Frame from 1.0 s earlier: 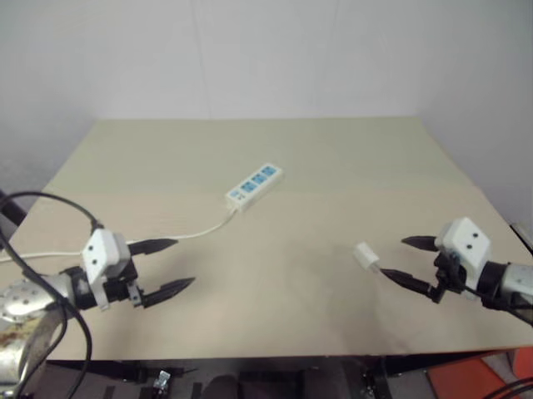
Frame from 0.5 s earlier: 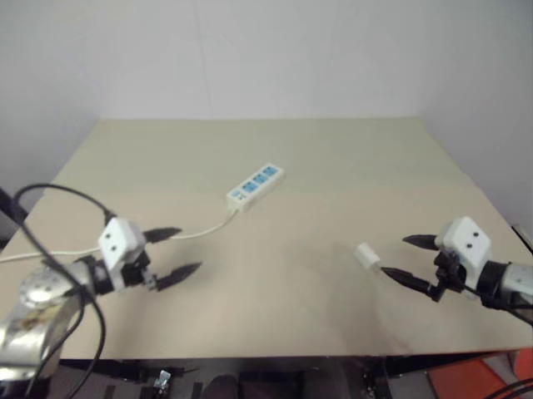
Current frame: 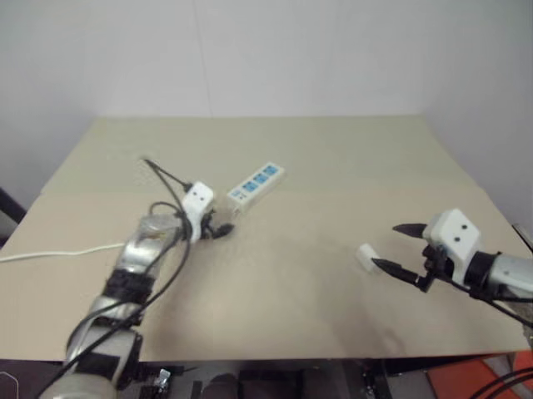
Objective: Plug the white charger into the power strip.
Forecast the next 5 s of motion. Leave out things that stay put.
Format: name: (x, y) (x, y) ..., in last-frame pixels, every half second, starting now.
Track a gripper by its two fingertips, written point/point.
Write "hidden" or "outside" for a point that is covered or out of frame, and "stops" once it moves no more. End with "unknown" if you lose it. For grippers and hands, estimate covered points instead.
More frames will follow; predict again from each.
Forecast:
white power strip with blue sockets: (255, 186) (258, 219) (263, 254) (264, 255) (265, 255) (278, 261) (283, 270) stops
white charger: (366, 256) (366, 256) (370, 259) (370, 259) (370, 259) (372, 260) (373, 260) (372, 260) (371, 260) (370, 260) (326, 223)
left gripper: (216, 211)/(235, 225) (215, 250)/(225, 258) (205, 273)/(209, 285) (222, 261)/(231, 281) (240, 248)/(253, 277) (257, 247)/(265, 279) (263, 254)/(267, 287) stops
right gripper: (391, 228)/(371, 259) (389, 224)/(367, 256) (379, 217)/(358, 250) (379, 216)/(357, 249) (379, 215)/(357, 248) (383, 206)/(362, 240) (383, 193)/(356, 214) (380, 209)/(353, 225) (377, 228)/(353, 241) (373, 247)/(352, 258) (320, 211)/(311, 220)

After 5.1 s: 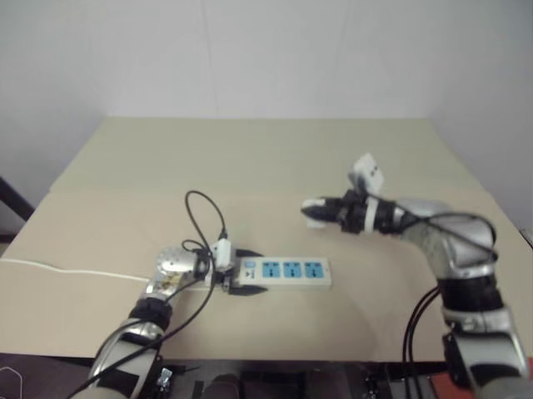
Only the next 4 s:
white charger: (315, 214) (278, 251) (265, 253) (266, 256) (270, 261) (271, 263) (267, 263) stops
left gripper: (264, 256)/(268, 289) (261, 256)/(266, 289) (260, 256)/(265, 289) (260, 258)/(265, 291) (262, 261)/(267, 294) (261, 262)/(266, 296) (257, 263)/(261, 299) (229, 258)/(232, 297) (196, 254)/(202, 293)
right gripper: (306, 201)/(301, 210) (269, 239)/(266, 253) (257, 241)/(254, 254) (258, 245)/(254, 258) (262, 250)/(258, 263) (265, 252)/(261, 269) (266, 250)/(264, 282) (313, 245)/(307, 278) (368, 238)/(358, 271)

